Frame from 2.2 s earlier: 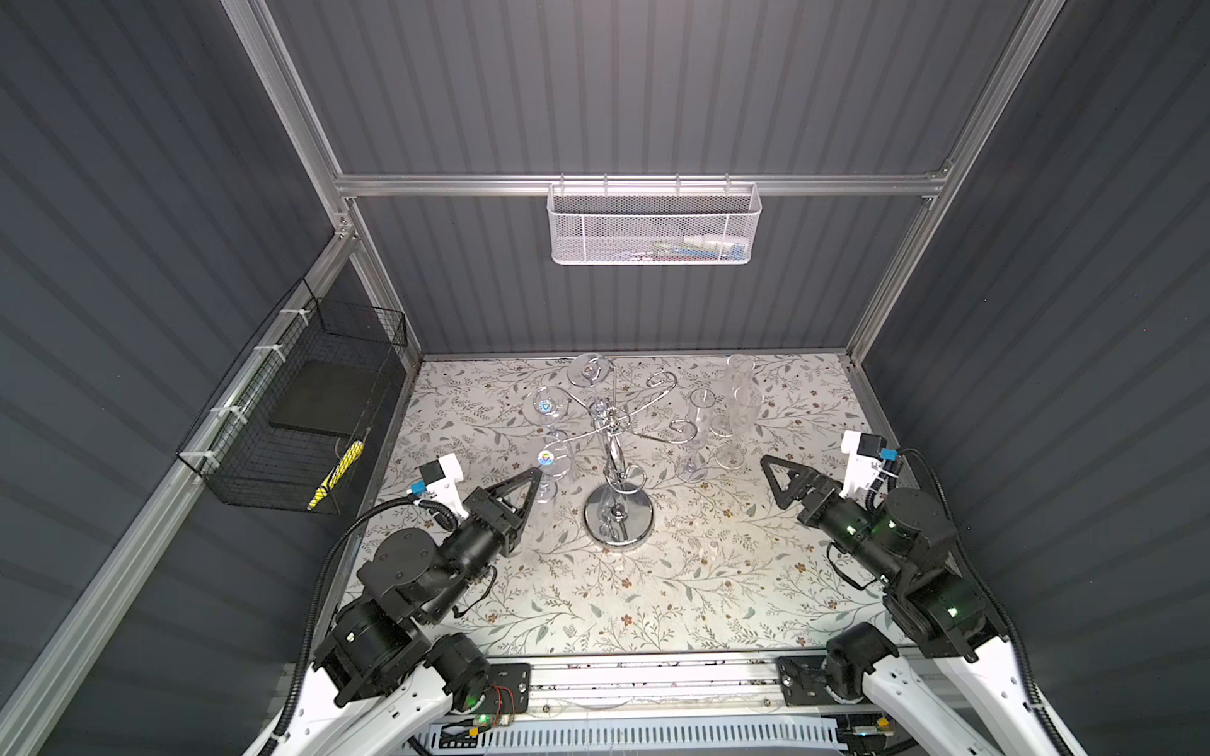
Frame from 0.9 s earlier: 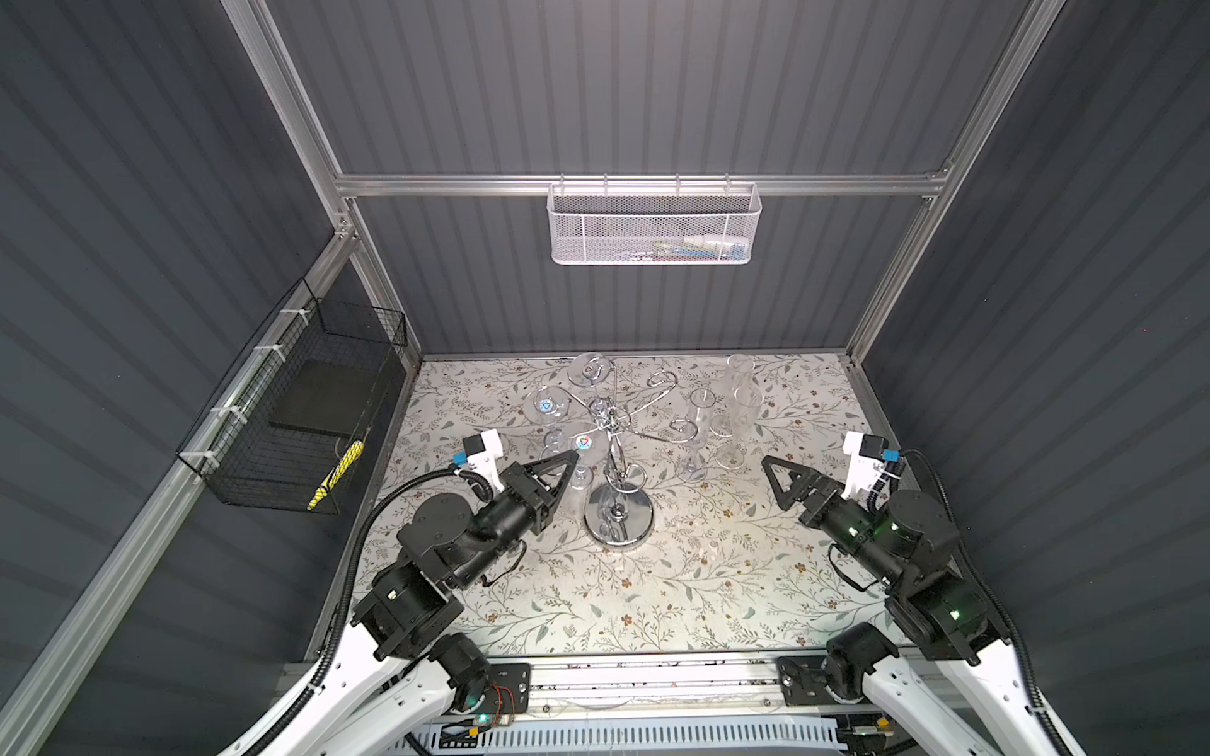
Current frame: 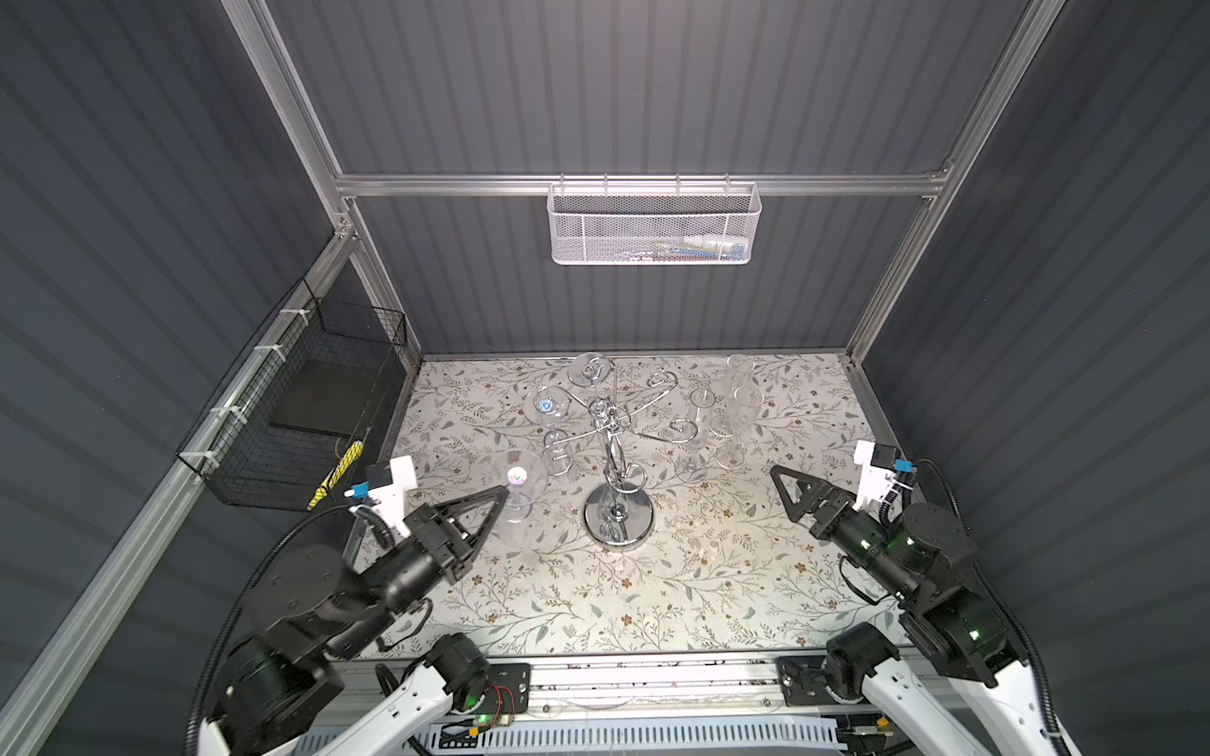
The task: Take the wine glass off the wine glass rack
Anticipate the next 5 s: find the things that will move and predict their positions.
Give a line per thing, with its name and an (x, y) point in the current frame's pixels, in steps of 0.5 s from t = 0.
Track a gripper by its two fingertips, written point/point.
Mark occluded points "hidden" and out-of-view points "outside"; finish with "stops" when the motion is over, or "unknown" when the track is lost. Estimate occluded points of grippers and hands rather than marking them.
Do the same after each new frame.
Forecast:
clear champagne flute: (514, 499) (441, 404) (554, 340) (618, 340) (658, 343) (663, 348) (669, 345) (680, 340) (709, 331) (717, 345) (691, 367)
robot's left gripper: (510, 491)/(510, 490) (480, 420)/(482, 420) (598, 410)/(600, 412) (641, 443)/(641, 446) (651, 457)/(651, 460) (651, 461)/(651, 465) (651, 461)/(651, 465) (653, 443)/(655, 474) (631, 414)/(650, 493) (643, 359)/(677, 408) (659, 345)/(687, 365)
robot's right gripper: (773, 468)/(798, 479) (777, 463)/(802, 473) (770, 435)/(788, 437) (738, 395)/(740, 391) (679, 416)/(680, 413) (665, 416)/(665, 414) (663, 417)/(663, 416) (665, 418)/(665, 418) (713, 401)/(715, 399) (726, 418)/(730, 414) (715, 431)/(718, 427)

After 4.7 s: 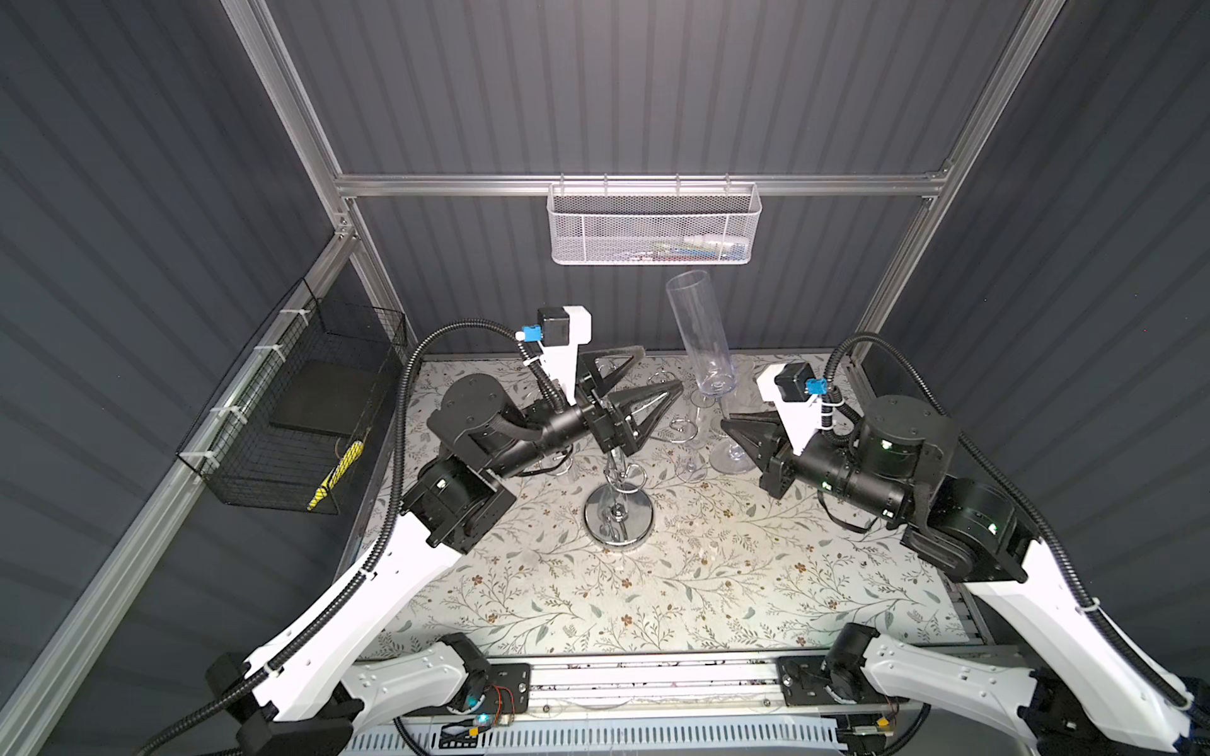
clear champagne flute: (707, 359) (681, 372) (673, 377) (664, 378) (645, 367) (592, 330) (541, 289) (502, 273) (493, 314) (537, 366) (563, 374)
robot's left gripper: (646, 351)/(680, 386) (668, 348)/(695, 364) (673, 344)/(688, 353) (670, 340)/(684, 347) (650, 330)/(665, 338) (575, 294)/(600, 311) (564, 260)/(599, 274) (470, 227)/(500, 231) (474, 280)/(498, 280) (537, 332)/(556, 335) (560, 346)/(578, 351)
robot's right gripper: (723, 423)/(727, 420) (707, 435)/(711, 431) (700, 443)/(703, 439) (699, 444)/(702, 440) (754, 444)/(799, 394) (791, 449)/(839, 409) (774, 448)/(823, 409) (771, 449)/(820, 411) (775, 434)/(834, 402) (747, 410)/(811, 387) (760, 393)/(824, 377)

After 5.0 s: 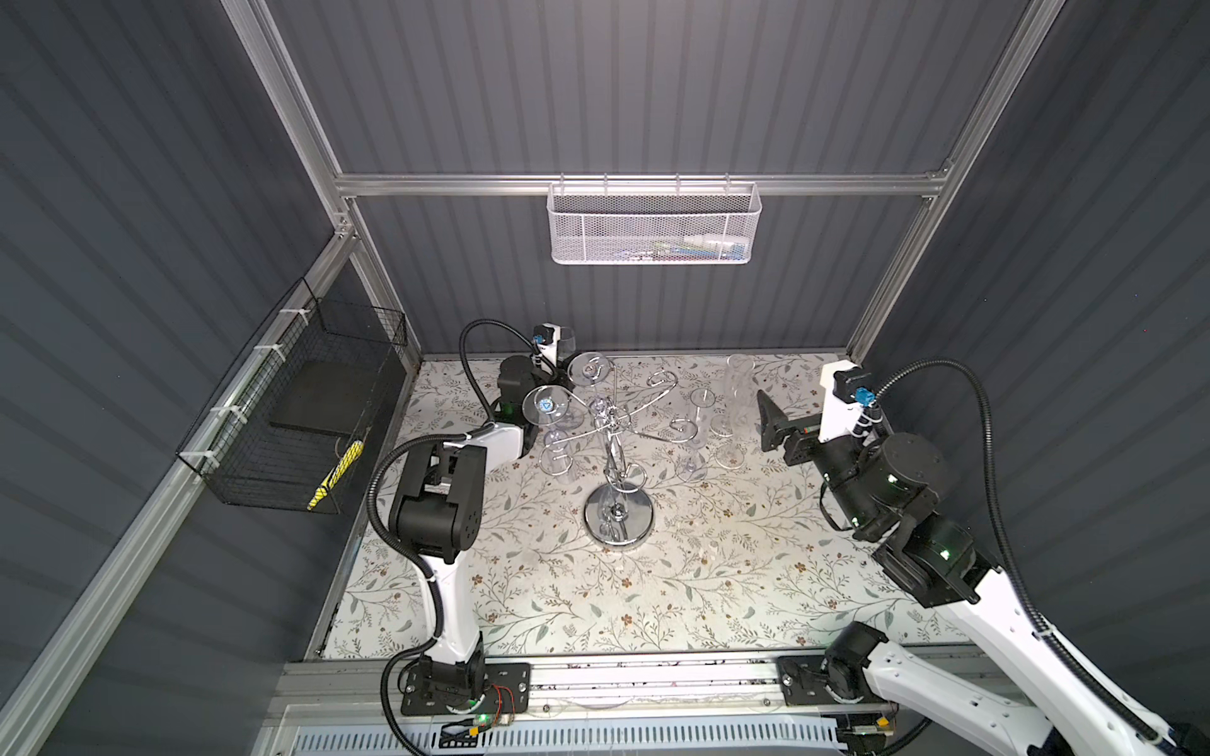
robot's left gripper: (560, 346)/(578, 351) (561, 349)/(578, 354) (552, 349)/(584, 359) (542, 349)/(582, 360) (533, 344)/(576, 354) (512, 329)/(559, 335) (454, 301)/(511, 298) (439, 360)/(493, 348) (524, 428)/(546, 406) (537, 432)/(546, 413) (533, 424)/(535, 410)
robot's right gripper: (760, 393)/(824, 377) (757, 391)/(820, 377) (755, 392)/(818, 378) (756, 397)/(817, 383) (764, 403)/(826, 389) (775, 405)/(835, 393) (785, 407)/(842, 398) (789, 414)/(841, 406) (781, 425)/(829, 418) stops

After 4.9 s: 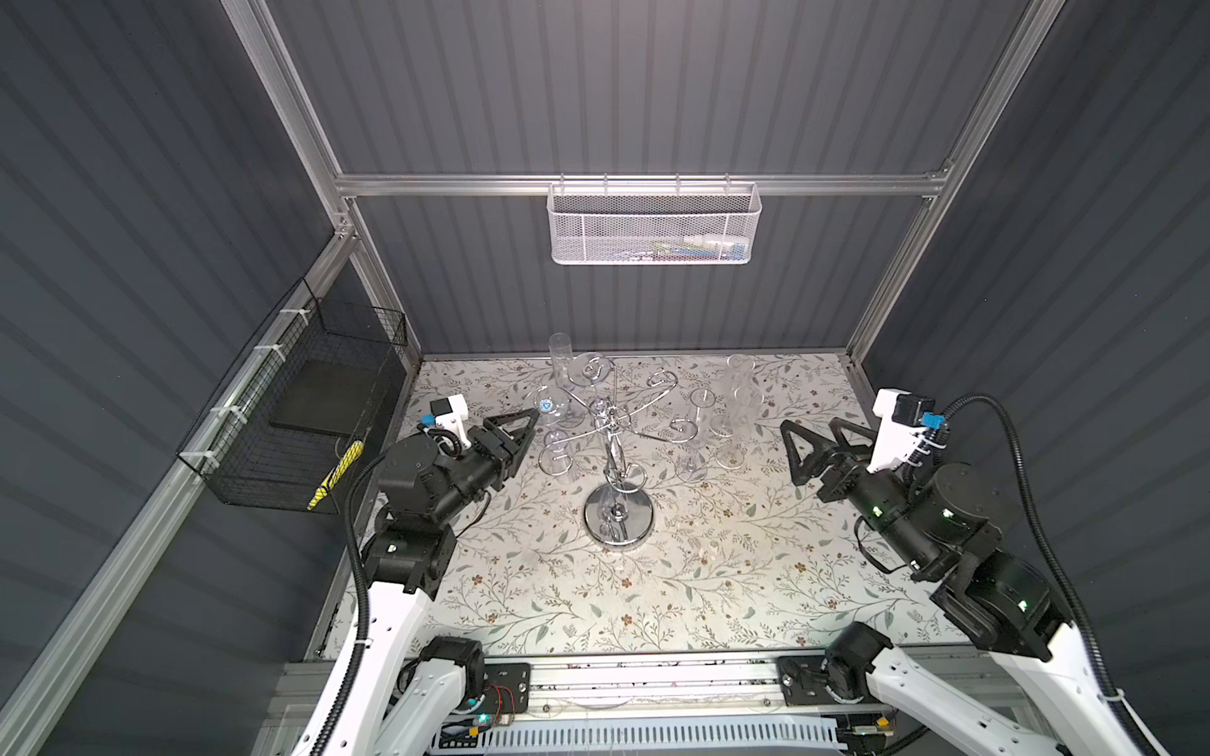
clear champagne flute: (554, 437) (554, 437) (554, 437) (554, 437) (556, 437) (546, 435) (545, 431) (547, 423) (548, 401) (558, 401) (561, 417)
robot's left gripper: (533, 428)/(536, 413) (532, 419)/(534, 409) (533, 418)/(534, 410) (534, 416)/(535, 411) (535, 417)/(535, 413) (534, 414)/(534, 412) (532, 411)/(531, 410) (532, 404)/(532, 403) (536, 383)/(536, 382) (544, 382)/(544, 381) (550, 394)/(550, 393)

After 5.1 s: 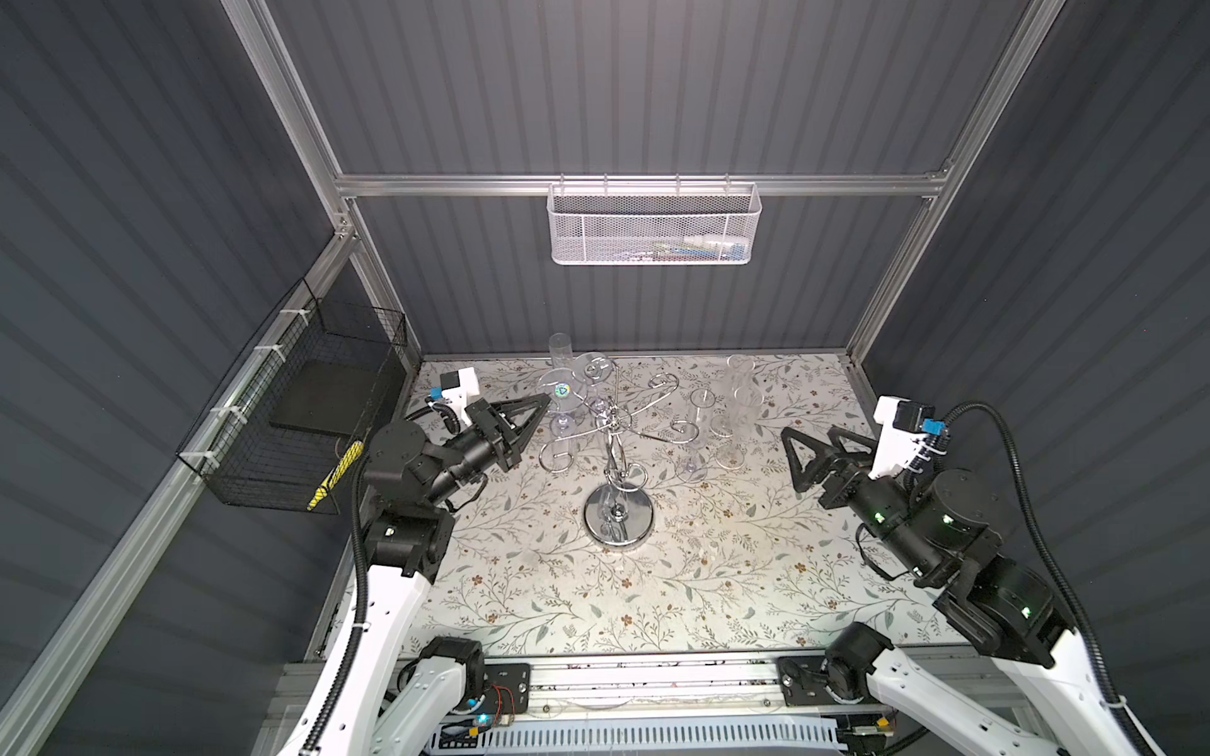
clear champagne flute: (562, 421) (525, 437) (491, 378) (520, 340) (565, 312) (609, 335) (659, 353) (672, 353) (675, 350) (692, 361) (692, 389)
robot's left gripper: (548, 399)/(547, 398) (526, 425)/(526, 424) (508, 384)/(510, 384) (549, 381)/(550, 383) (576, 412)/(577, 415) (610, 437)/(610, 440) (660, 462)/(660, 465) (665, 462)/(665, 465) (655, 435)/(662, 483) (646, 375)/(675, 425) (671, 359)/(696, 385)
robot's right gripper: (784, 430)/(828, 429) (783, 434)/(828, 432) (765, 408)/(805, 404) (725, 394)/(750, 371) (687, 404)/(699, 382) (649, 392)/(656, 388) (652, 401)/(657, 401) (668, 412)/(669, 412) (667, 413)/(669, 413) (726, 423)/(729, 420) (705, 444)/(708, 440)

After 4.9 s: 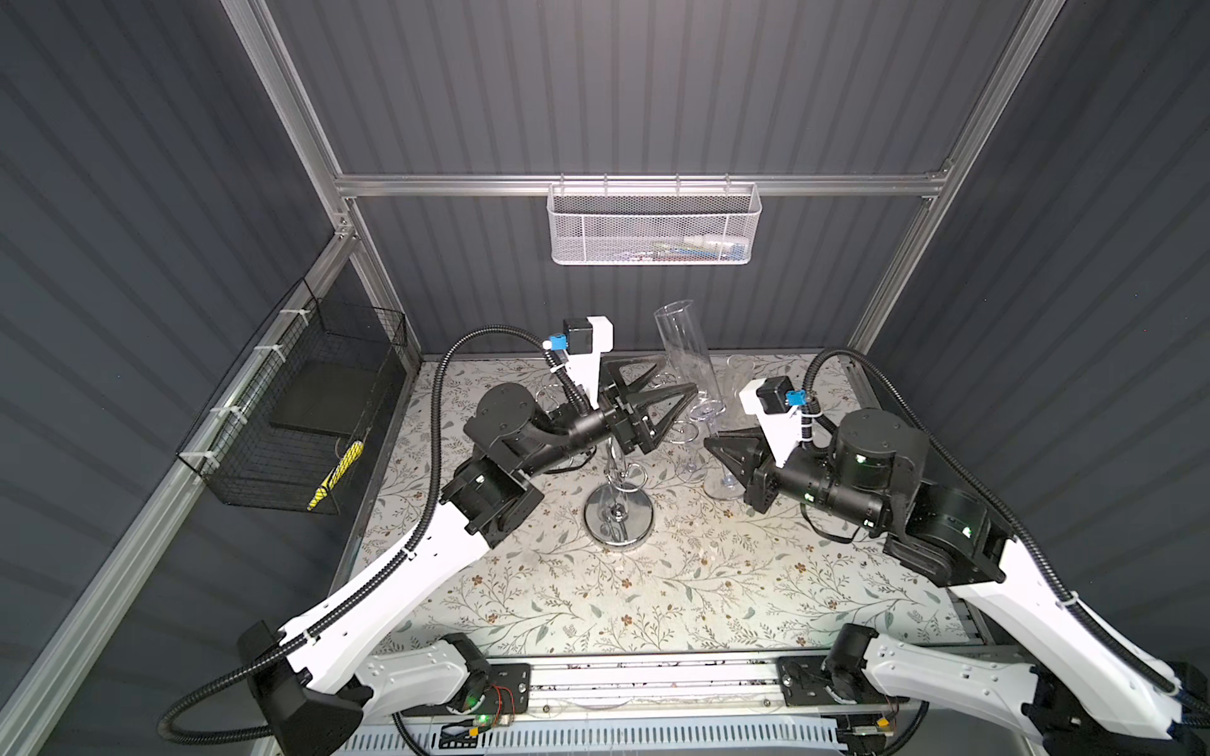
clear champagne flute: (696, 386) (682, 398) (677, 402) (671, 402) (648, 344) (606, 312) (519, 295) (486, 323) (520, 378) (543, 399) (562, 412)
robot's left gripper: (668, 359)/(694, 388) (669, 351)/(690, 368) (674, 353)/(686, 364) (666, 354)/(680, 363) (638, 293)/(659, 308) (602, 263)/(634, 281) (502, 245)/(539, 256) (471, 283)/(499, 286) (510, 345)/(532, 348) (533, 366)/(552, 370) (560, 375)/(578, 383)
robot's right gripper: (707, 442)/(710, 438) (695, 456)/(699, 452) (691, 459)/(695, 455) (701, 466)/(745, 422) (782, 446)/(831, 414) (765, 446)/(814, 414) (760, 446)/(809, 414) (761, 450)/(811, 419) (764, 446)/(821, 420) (759, 432)/(822, 410) (752, 427)/(815, 407)

